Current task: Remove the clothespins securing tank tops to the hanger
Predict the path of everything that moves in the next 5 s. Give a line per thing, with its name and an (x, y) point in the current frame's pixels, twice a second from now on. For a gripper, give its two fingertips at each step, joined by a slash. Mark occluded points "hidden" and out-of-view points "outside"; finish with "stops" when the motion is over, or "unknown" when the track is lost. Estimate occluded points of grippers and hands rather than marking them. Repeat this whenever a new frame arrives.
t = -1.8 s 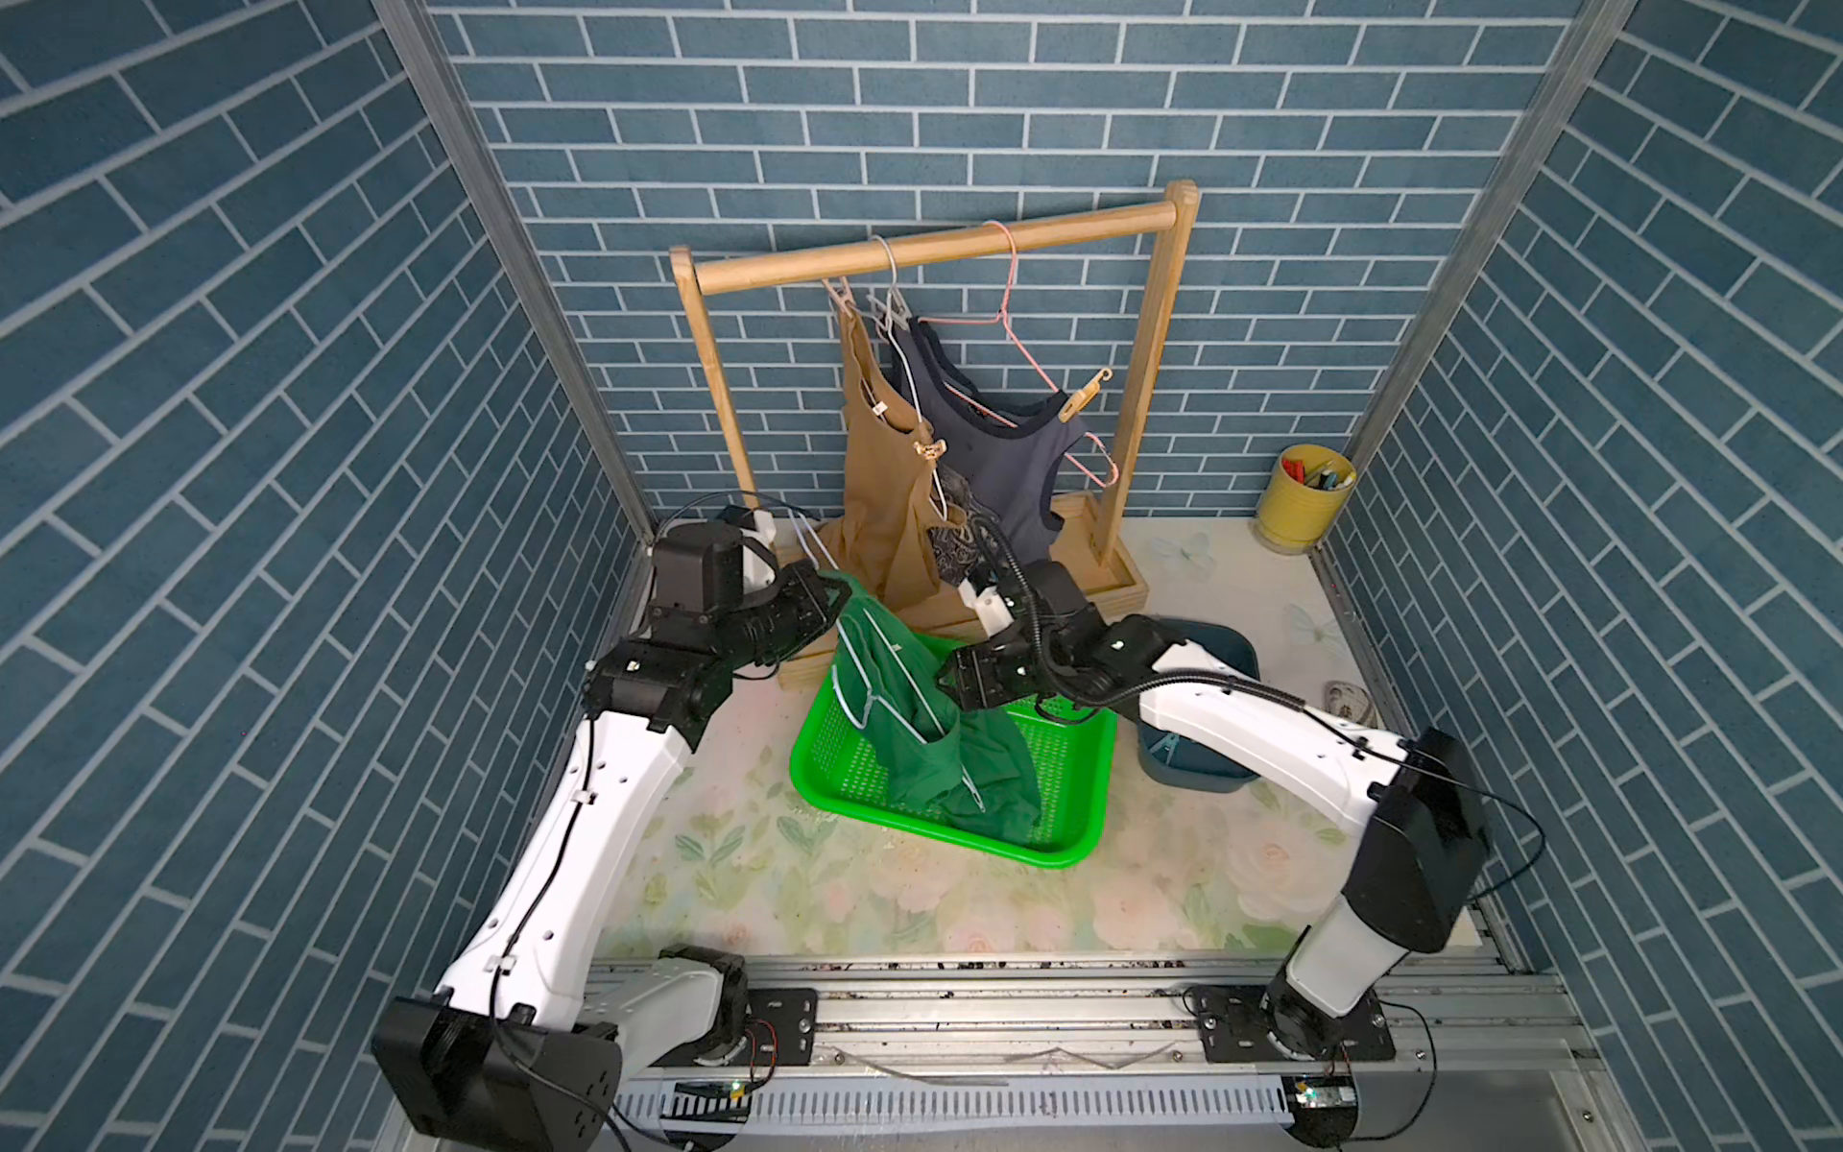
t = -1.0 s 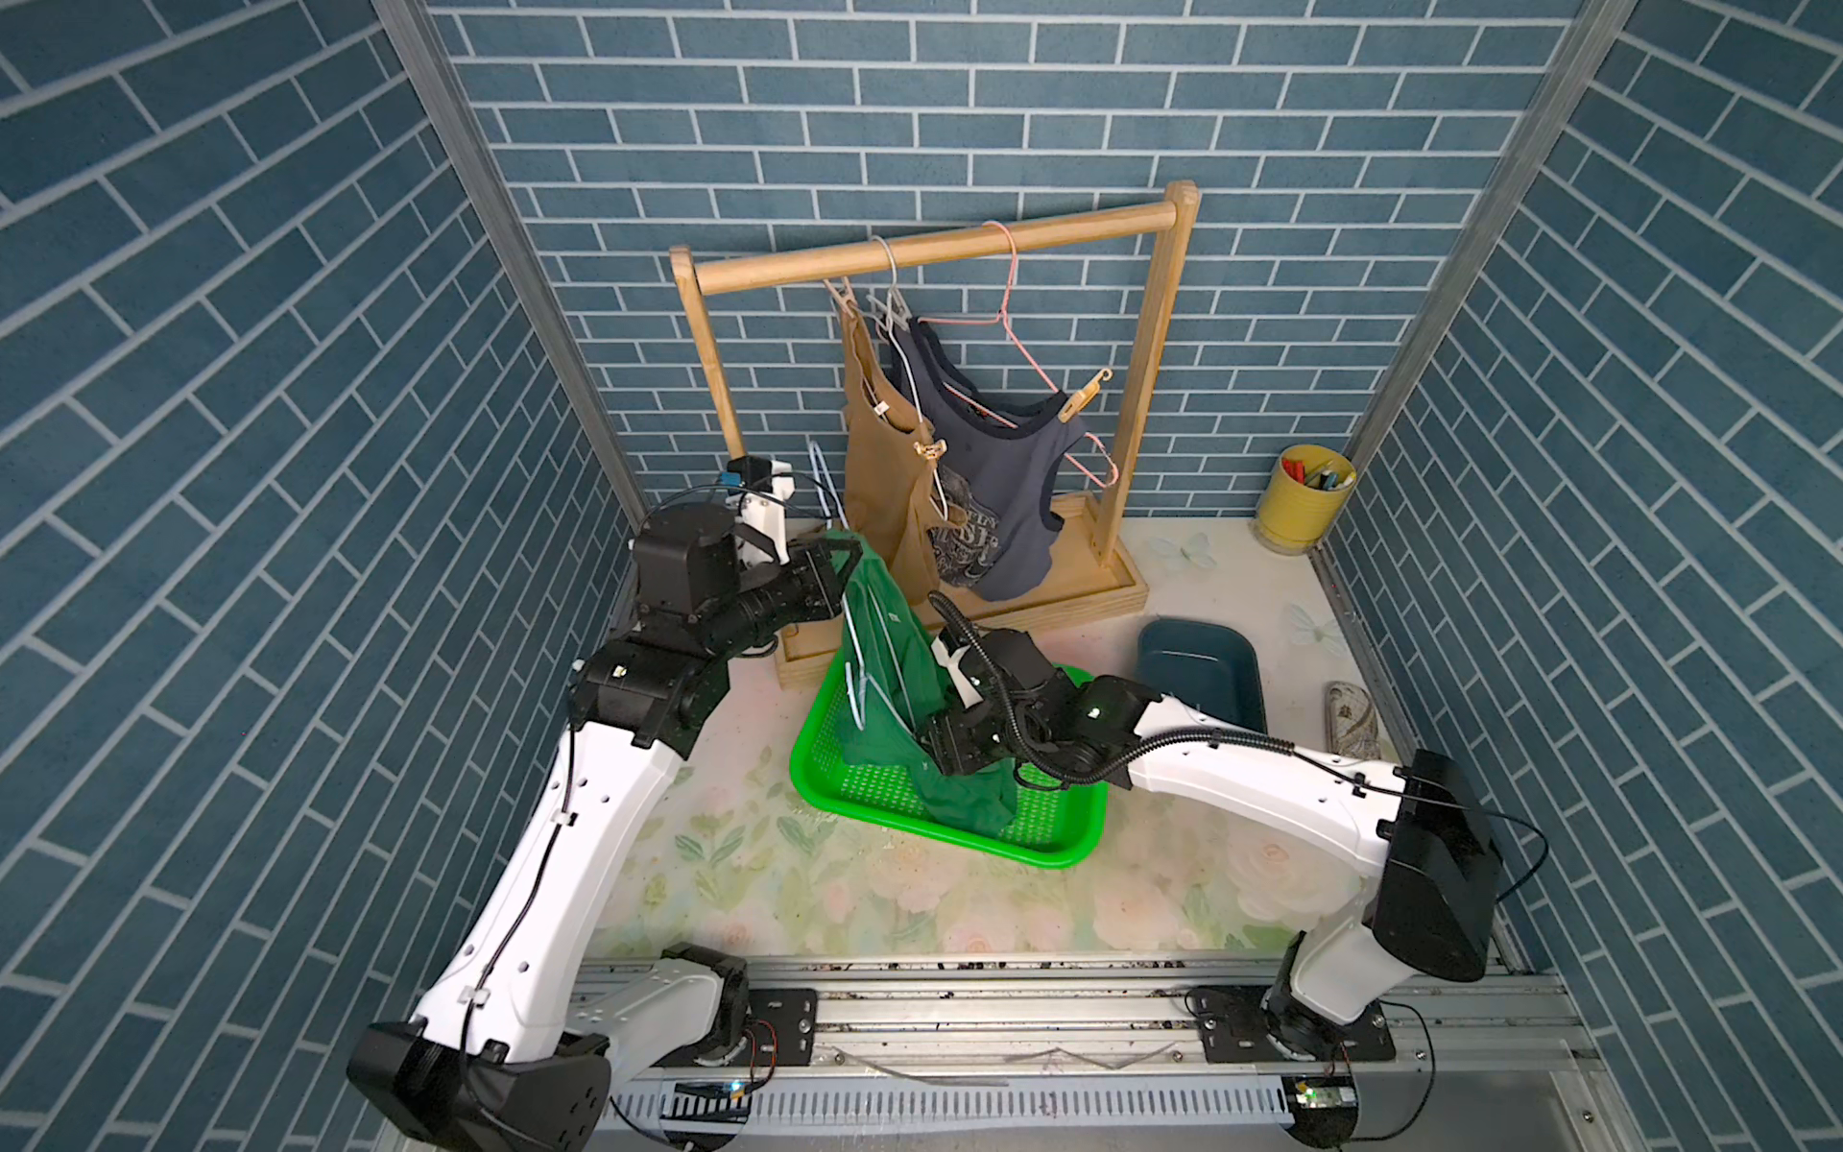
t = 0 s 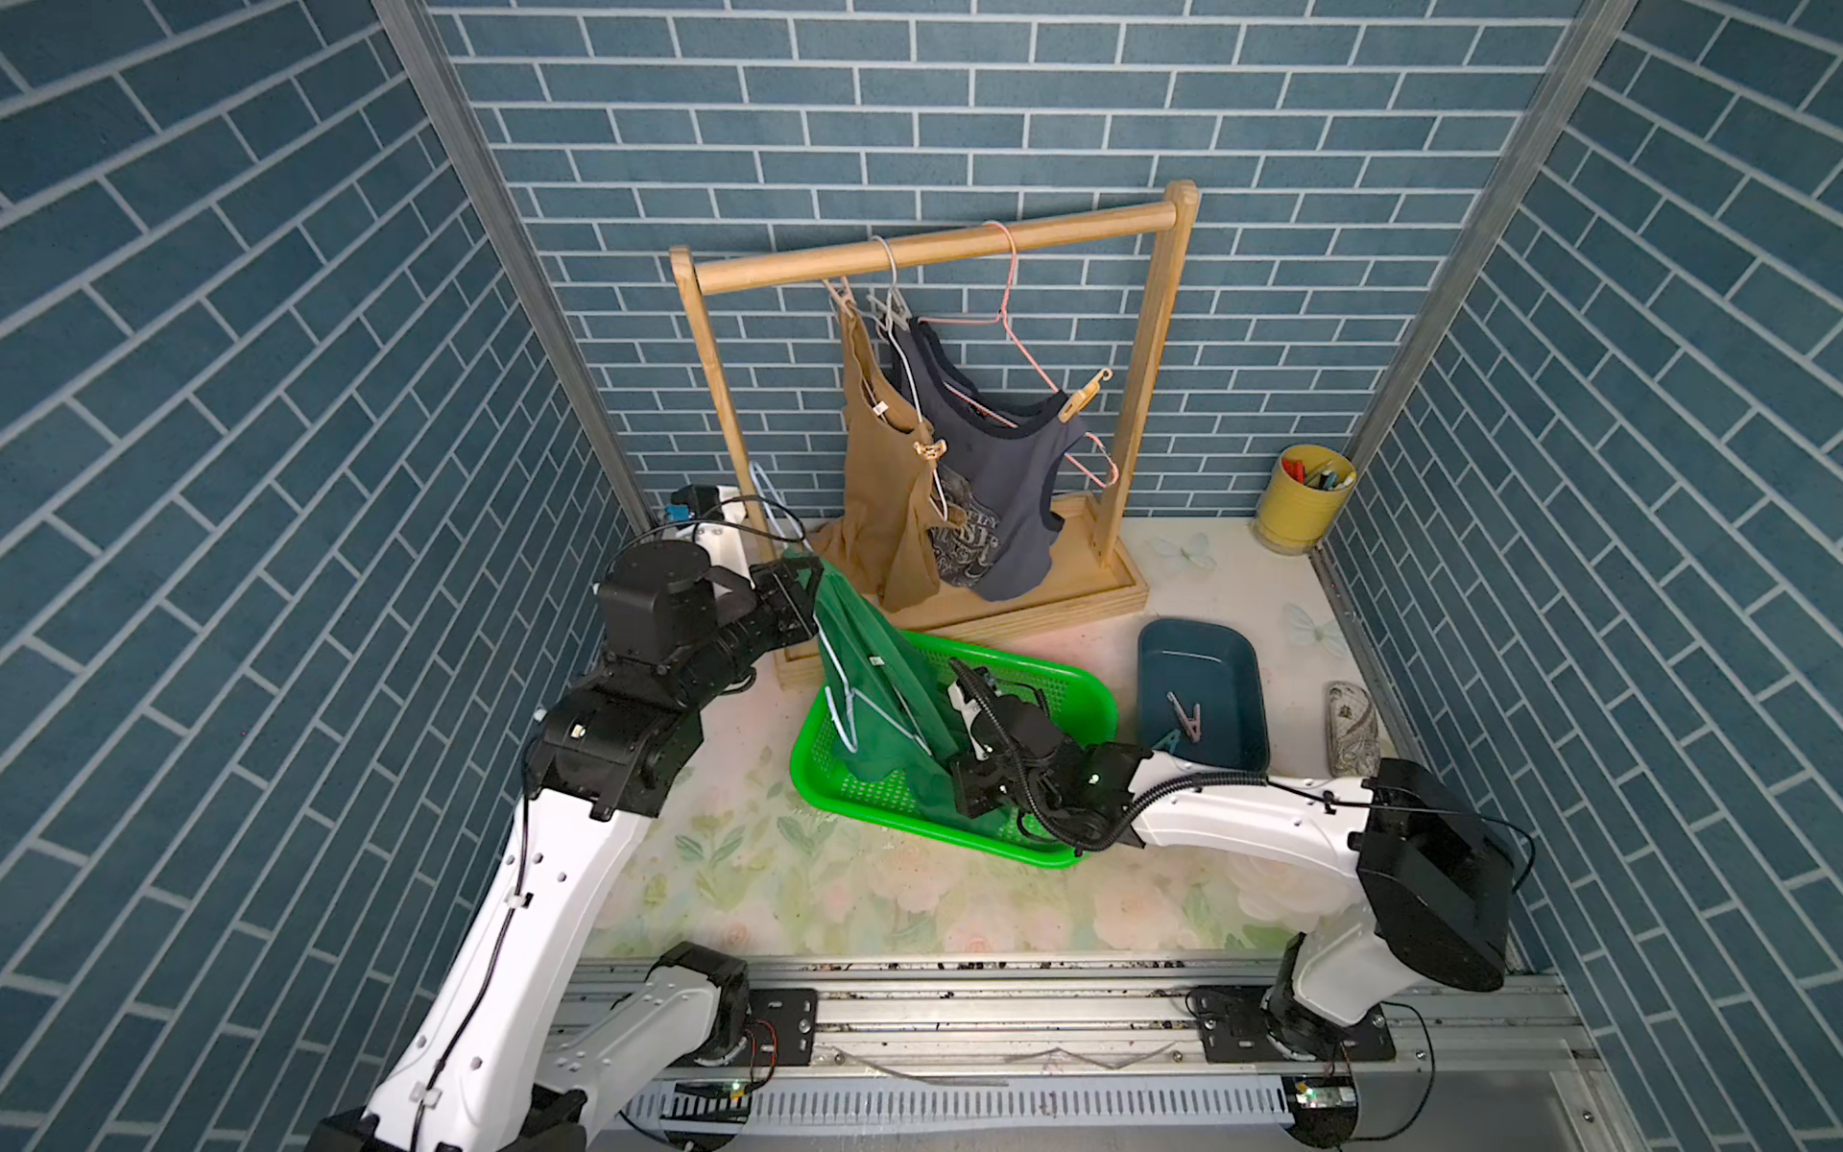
green tank top: (896, 703) (889, 717) (899, 729) (913, 740) (911, 742) (910, 744) (910, 745) (911, 741) (917, 746) stops
light blue wire hanger: (849, 645) (859, 668) (869, 695) (889, 712) (897, 715) (906, 717) (921, 715) (945, 708) (963, 719) (981, 729) (999, 736)
robot's left gripper: (816, 564)/(819, 563) (810, 587)/(812, 586) (806, 613)/(808, 611) (847, 628)/(848, 626) (851, 638)/(853, 635) (862, 638)/(864, 635) (862, 642)/(866, 635) (853, 660)/(865, 643) (860, 672)/(885, 653) (881, 729)/(948, 722) (908, 712)/(915, 712)
robot's right gripper: (949, 763)/(952, 762) (941, 770)/(942, 769) (965, 764)/(967, 763) (957, 752)/(964, 749) (992, 766)/(1028, 750) (963, 818)/(995, 793) (999, 808)/(1002, 805) (1017, 821)/(1019, 819) (1057, 860)/(1059, 858) stops

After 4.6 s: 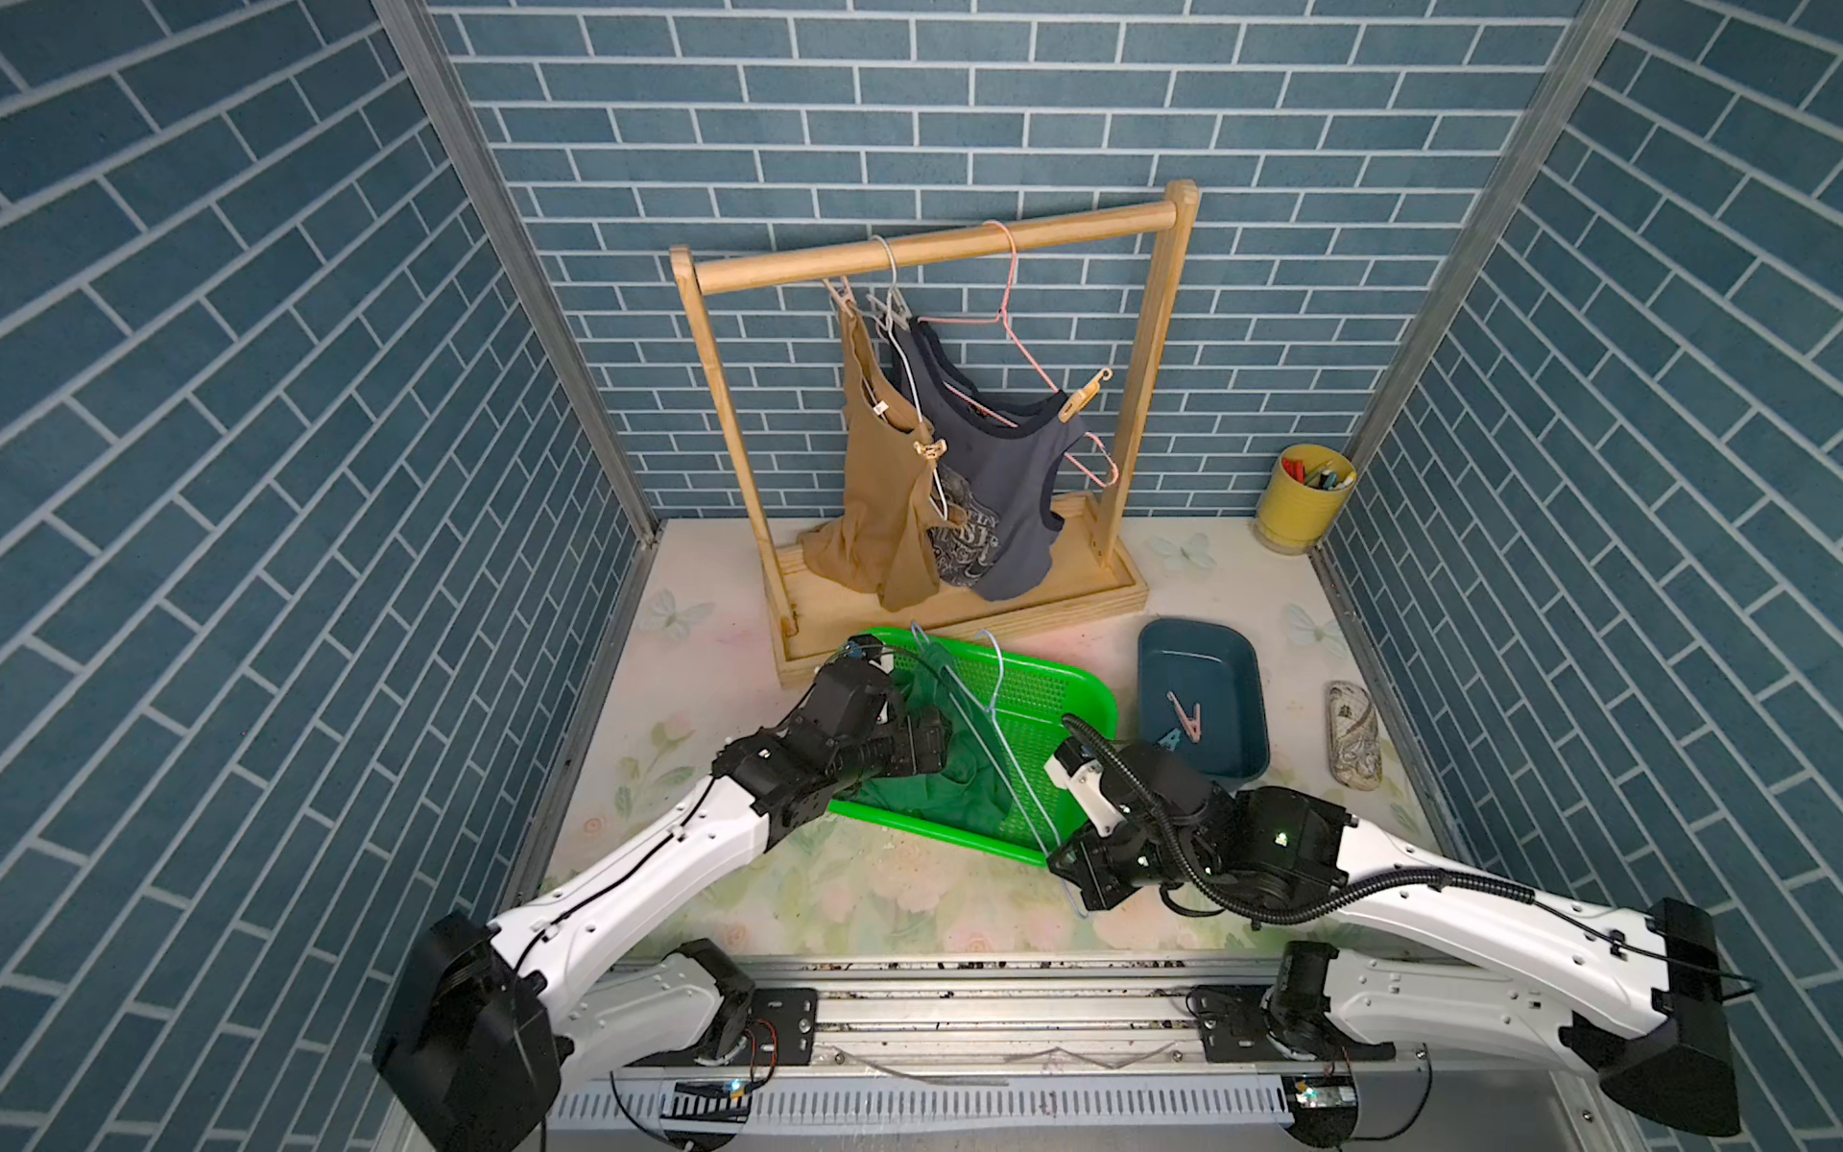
light blue wire hanger: (985, 732) (1002, 737) (1022, 783) (1095, 668) (1145, 572) (1174, 481) (1153, 379) (1130, 339) (1107, 336) (1085, 333) (1085, 354)
robot's left gripper: (882, 733)/(950, 728) (906, 699)/(907, 699) (884, 665)/(885, 665) (882, 711)/(882, 711) (876, 717)/(882, 716) (867, 728)/(879, 726) (850, 735)/(863, 733) (848, 741)/(861, 738) (858, 730)/(871, 727) (866, 735)/(879, 733) (879, 737)/(892, 735)
robot's right gripper: (1051, 863)/(1054, 862) (1057, 868)/(1060, 867) (1077, 906)/(1079, 905) (1141, 827)/(1144, 827) (1196, 752)/(1199, 752) (1174, 572)/(1176, 572) (1170, 497)/(1172, 497) (1132, 457)/(1132, 458) (1092, 425)/(1092, 426) (1082, 426)/(1082, 427) (1073, 469)/(1074, 470)

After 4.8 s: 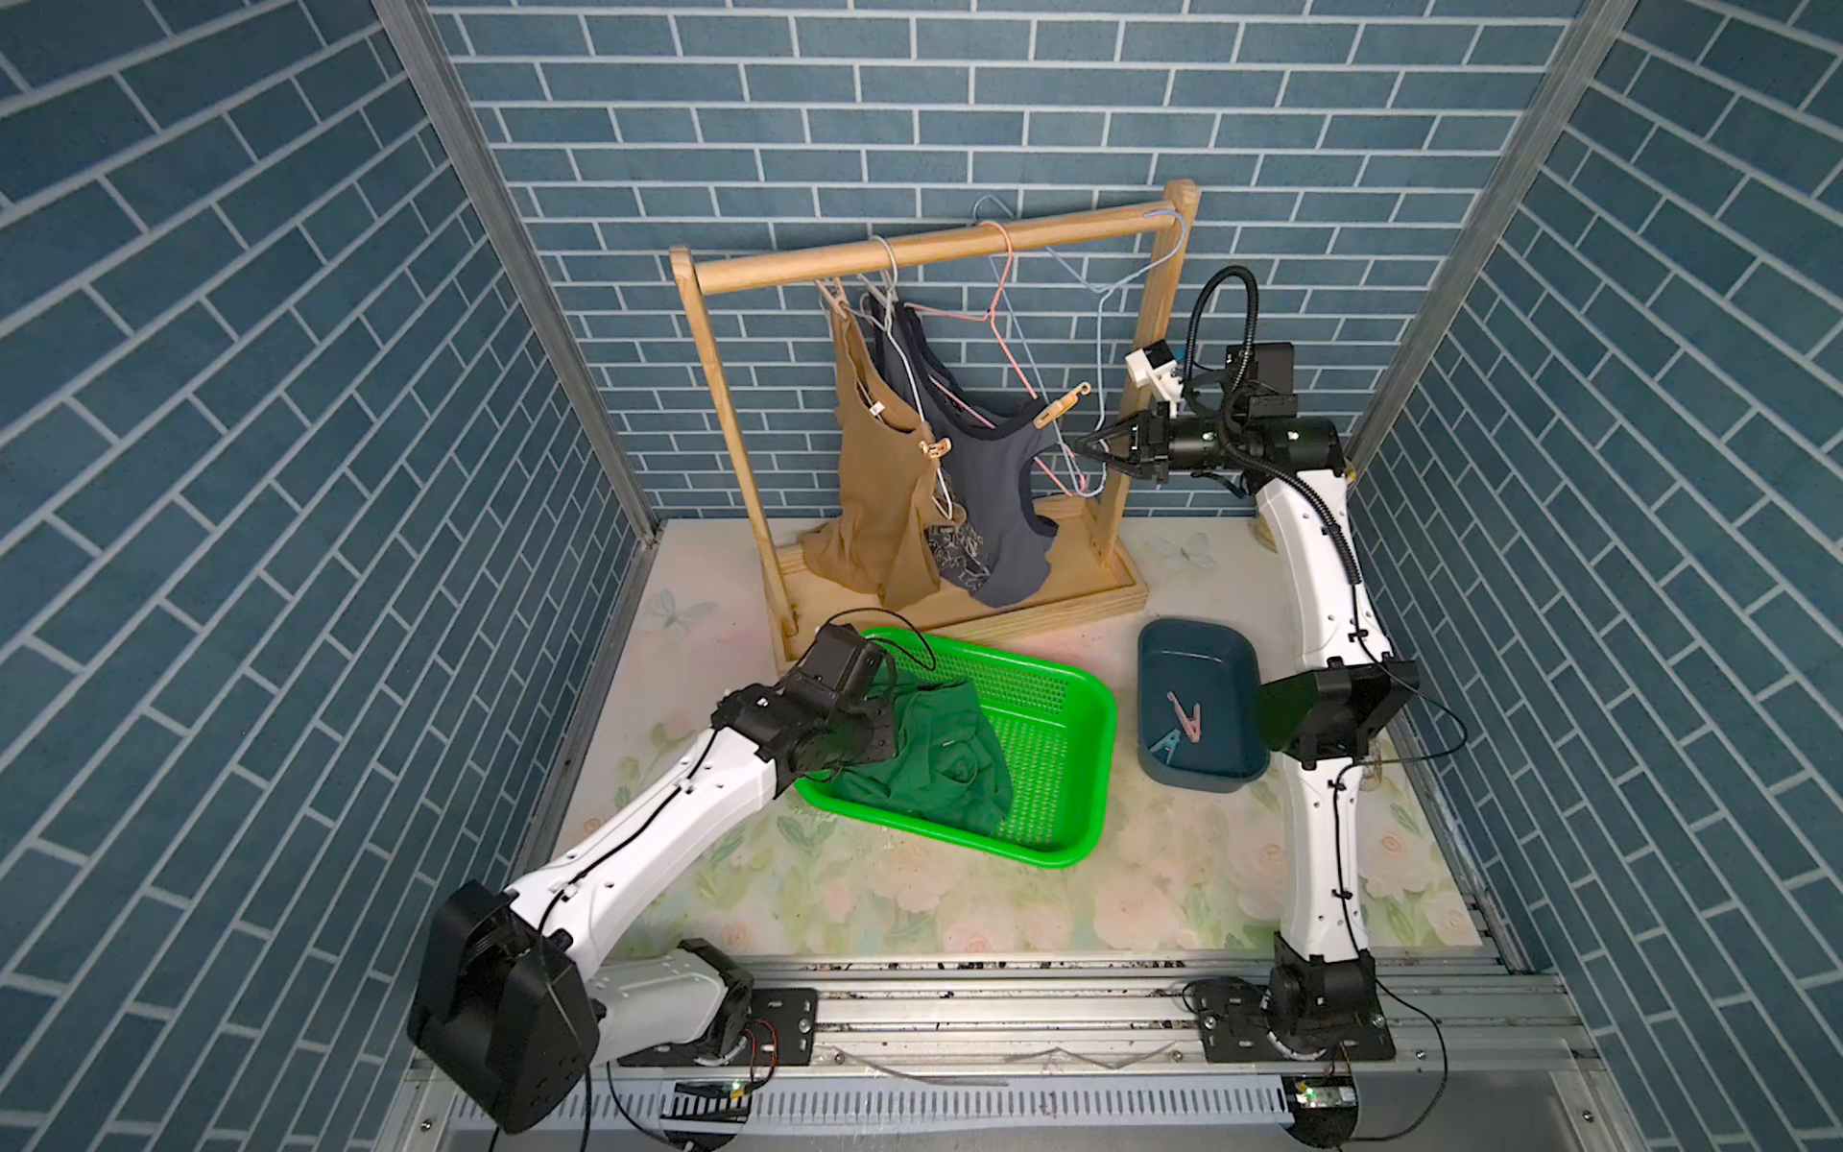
light blue wire hanger: (1071, 331) (1106, 388) (1141, 444) (1168, 500) (1159, 554) (1161, 576) (1163, 582) (1152, 576) (1146, 596) (1146, 591) (1168, 559)
grey clothespin: (878, 291) (887, 295) (895, 299) (901, 302) stops
robot's left gripper: (874, 735)/(887, 734) (884, 737)/(897, 735) (908, 674)/(925, 673) (1004, 576)/(1045, 572) (1109, 558)/(1152, 555) (1142, 569)/(1171, 566) (1173, 571)/(1175, 571) (1156, 556)/(1158, 555) (1151, 576)/(1152, 575) (1150, 559)/(1152, 558) (1119, 581)/(1153, 562)
robot's right gripper: (1073, 448)/(1073, 449) (1080, 483)/(1081, 483) (1143, 514)/(1145, 514) (1166, 605)/(1168, 605) (1167, 655)/(1170, 655) (1157, 672)/(1160, 672) (1153, 680)/(1155, 680) (1167, 719)/(1185, 715) (1174, 706)/(1193, 702) (1180, 697)/(1182, 696) (1206, 700)/(1208, 700)

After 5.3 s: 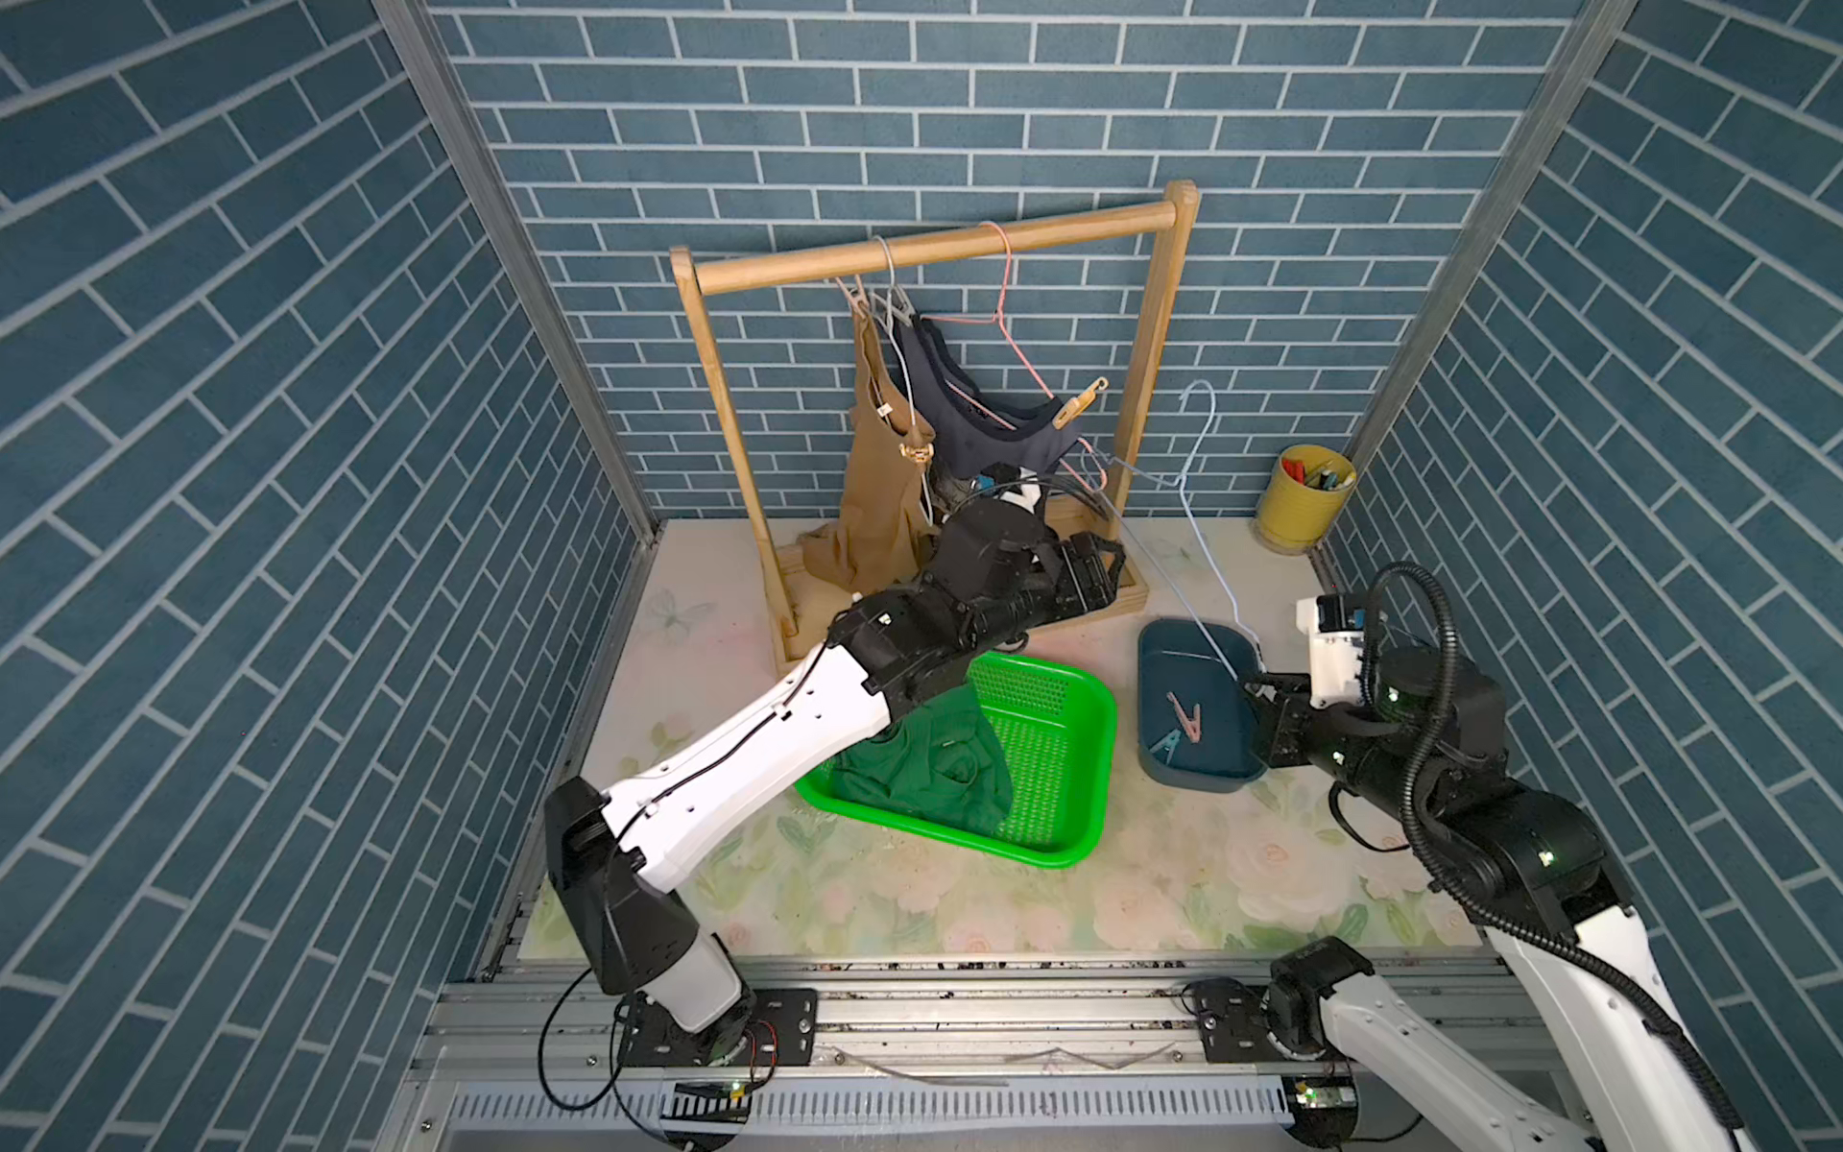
light blue wire hanger: (1184, 536) (1140, 455) (1107, 400) (1132, 398) (1147, 391) (1140, 426) (1128, 338) (1097, 351) (1091, 357) stops
robot's left gripper: (1064, 569)/(1121, 552) (923, 600)/(983, 590) (881, 632)/(939, 621) (879, 640)/(937, 630) (888, 647)/(945, 638) (886, 650)/(944, 641) (893, 653)/(950, 644) (898, 657)/(953, 648) (891, 656)/(948, 647) (862, 649)/(919, 639) (848, 653)/(906, 644)
robot's right gripper: (1238, 678)/(1242, 677) (1215, 573)/(1218, 573) (1187, 487)/(1190, 486) (1217, 509)/(1221, 509) (1253, 486)/(1256, 486) (1230, 523)/(1233, 522) (1222, 452)/(1225, 451) (1193, 445)/(1195, 445) (1205, 499)/(1246, 493) (1134, 522)/(1175, 505) (1066, 479)/(1107, 468)

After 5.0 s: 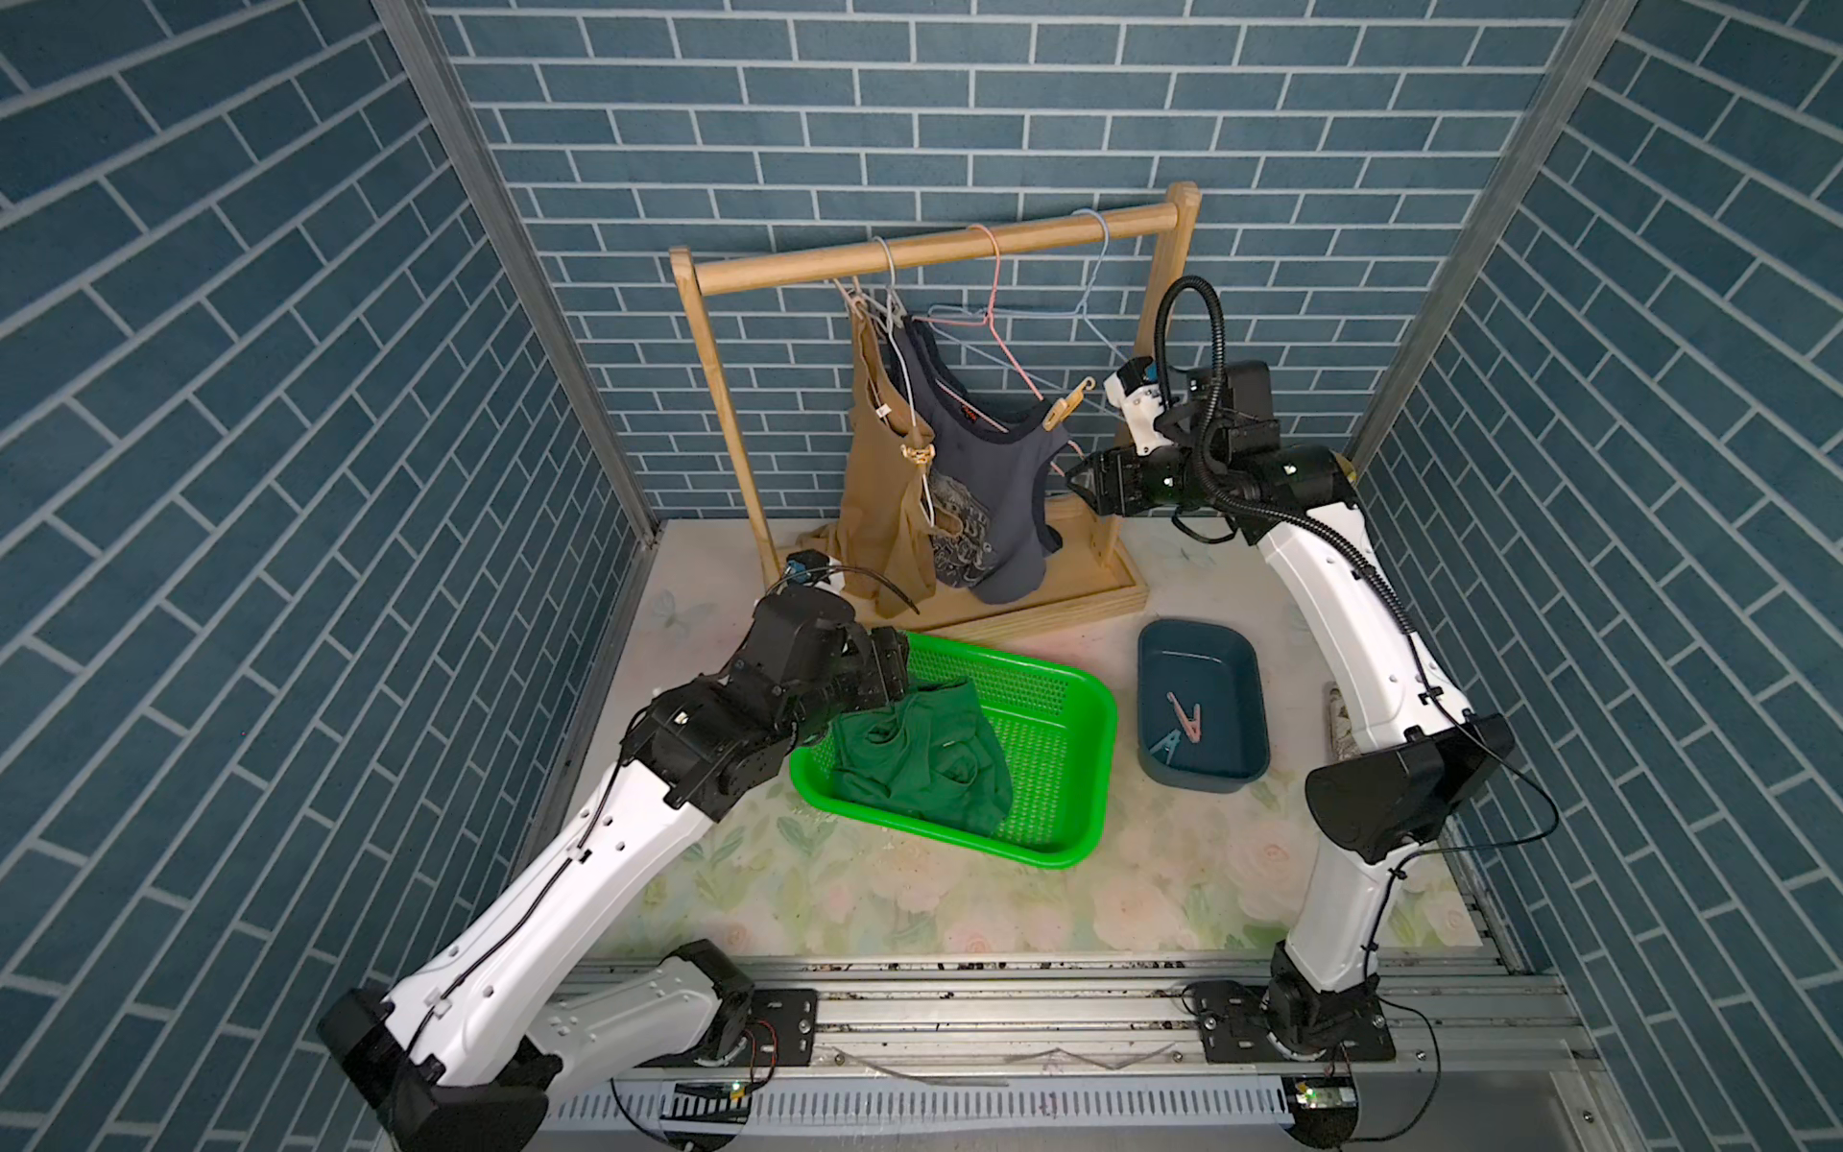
pink wire hanger: (994, 372) (995, 366) (1002, 364) (1011, 364) (1004, 356) (972, 367) (982, 357) (1040, 327) (1115, 303) (1189, 278) (1202, 235)
navy printed tank top: (988, 472) (988, 469) (991, 468) (1004, 474) (1004, 475) (989, 479) (989, 465) (1014, 450) (1057, 459) (1100, 468) (1091, 498)
yellow clothespin: (1068, 403) (1068, 401) (1075, 399) (1093, 387) (1093, 369) (1052, 380) (1055, 377) (1135, 361) (1264, 357) (1394, 352) (1445, 319)
grey clothespin: (893, 305) (900, 296) (909, 299) (914, 336) (902, 351) (882, 347) (900, 318) (936, 268) (958, 218) (980, 168) (935, 101)
robot's left gripper: (848, 653)/(906, 644) (846, 659)/(904, 650) (841, 663)/(897, 653) (839, 662)/(896, 653) (837, 661)/(893, 652) (831, 661)/(888, 652) (820, 666)/(877, 656) (817, 666)/(876, 656) (817, 665)/(874, 654) (810, 663)/(869, 651) (802, 661)/(861, 648)
robot's right gripper: (1066, 479)/(1107, 468) (1053, 455)/(1081, 448) (1058, 461)/(1060, 460) (1086, 444)/(1088, 443) (1094, 432)/(1096, 431) (1033, 429)/(1036, 428) (1056, 437)/(1059, 436) (1099, 424)/(1102, 423) (1179, 469)/(1182, 468) (1291, 445)/(1294, 444) (1426, 407)/(1428, 405)

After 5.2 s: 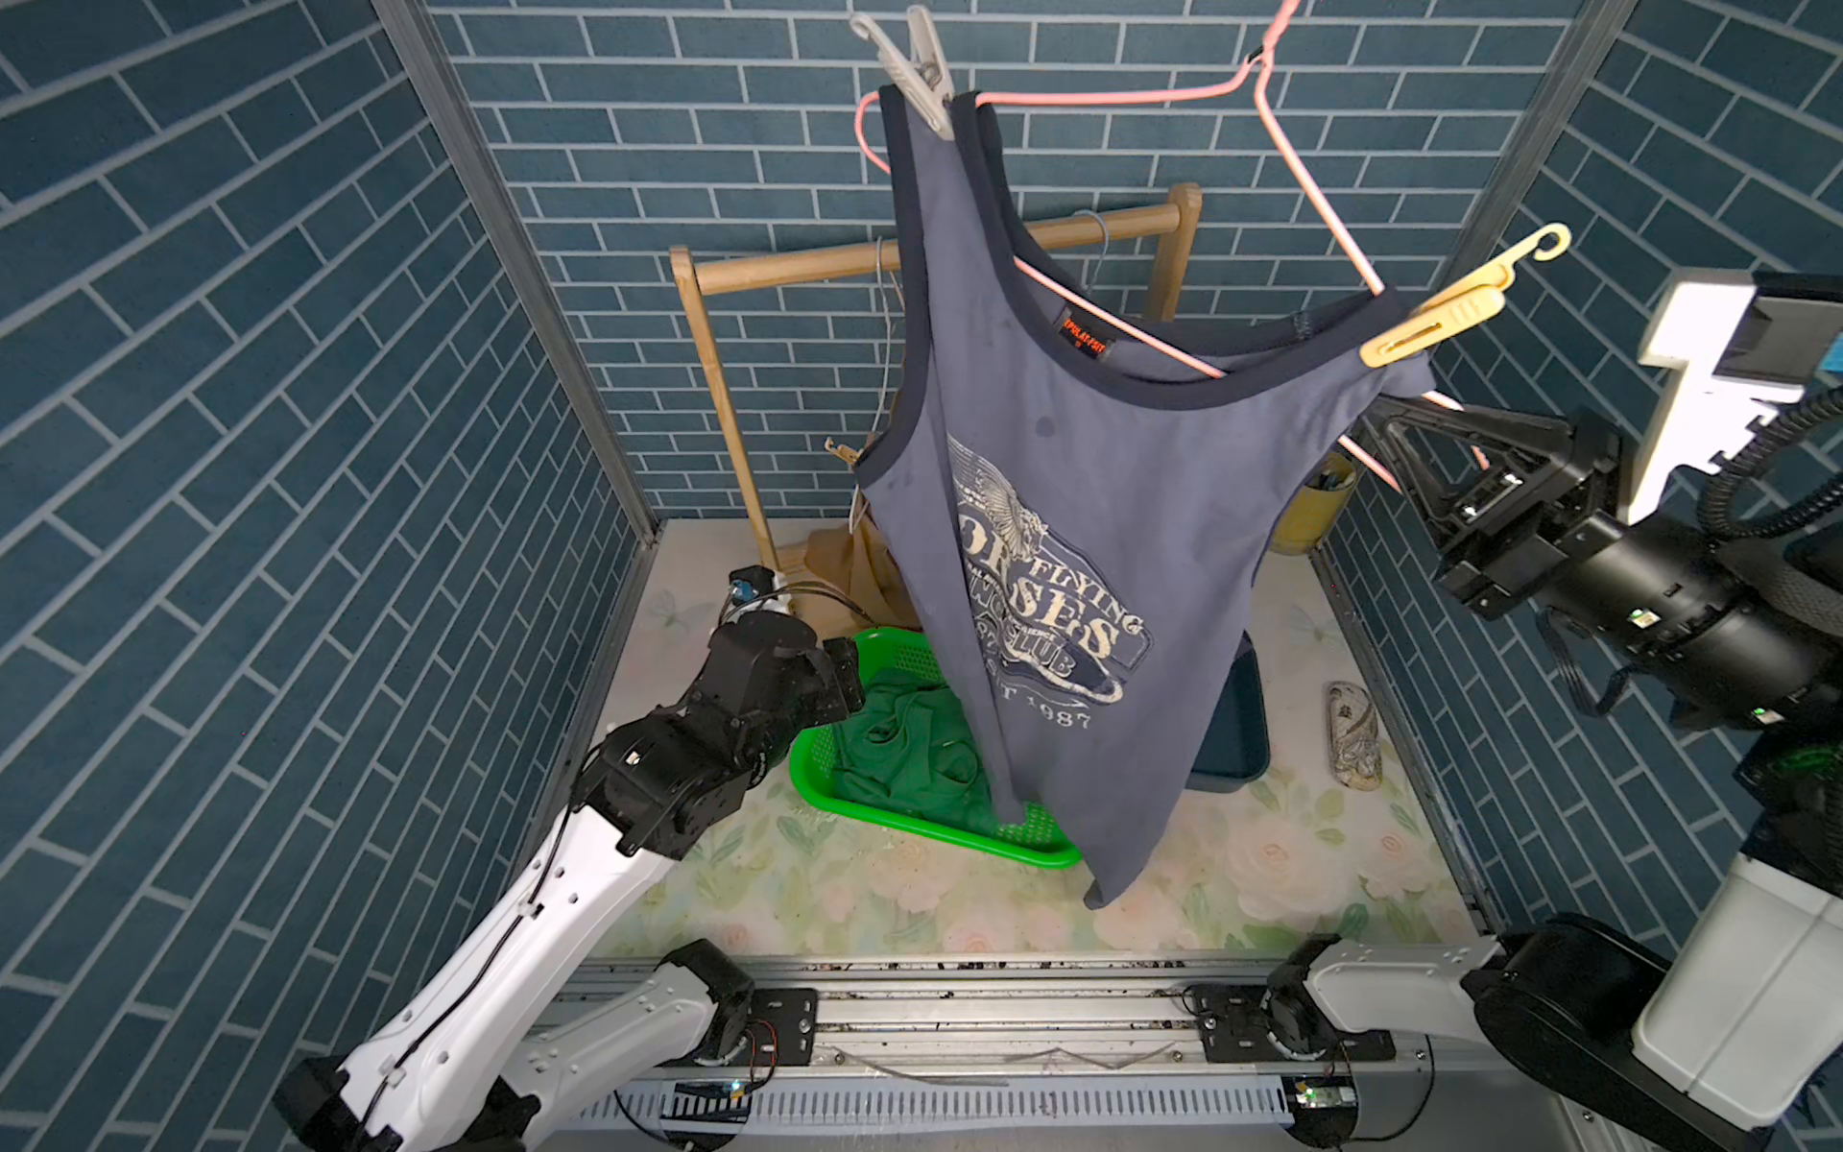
pink wire hanger: (1201, 216) (1068, 187) (1018, 383) (991, 524) (952, 622) (903, 677) (892, 679) (874, 696) stops
navy printed tank top: (1083, 513) (988, 495) (992, 609) (985, 686) (965, 729) (946, 747) (933, 737) stops
yellow clothespin: (1457, 302) (1276, 245) (1192, 420) (1138, 551) (1074, 639) (1010, 696) (984, 709) (956, 730) stops
grey clothespin: (910, 72) (826, 75) (836, 332) (840, 489) (829, 605) (789, 662) (789, 638) (780, 650) (775, 648) (778, 636) (780, 634)
robot's left gripper: (796, 662)/(855, 649) (762, 670)/(824, 656) (759, 675)/(820, 660) (759, 668)/(822, 653) (723, 629)/(812, 603) (724, 656)/(787, 613) (741, 668)/(781, 624) (753, 670)/(782, 626) (758, 662)/(778, 625) stops
robot's right gripper: (1351, 398)/(1353, 395) (1219, 341)/(1221, 339) (1159, 488)/(1161, 487) (1123, 615)/(1125, 614) (1071, 694)/(1073, 693) (1018, 744)/(1020, 741) (999, 746)/(1001, 743) (984, 755)/(986, 752) stops

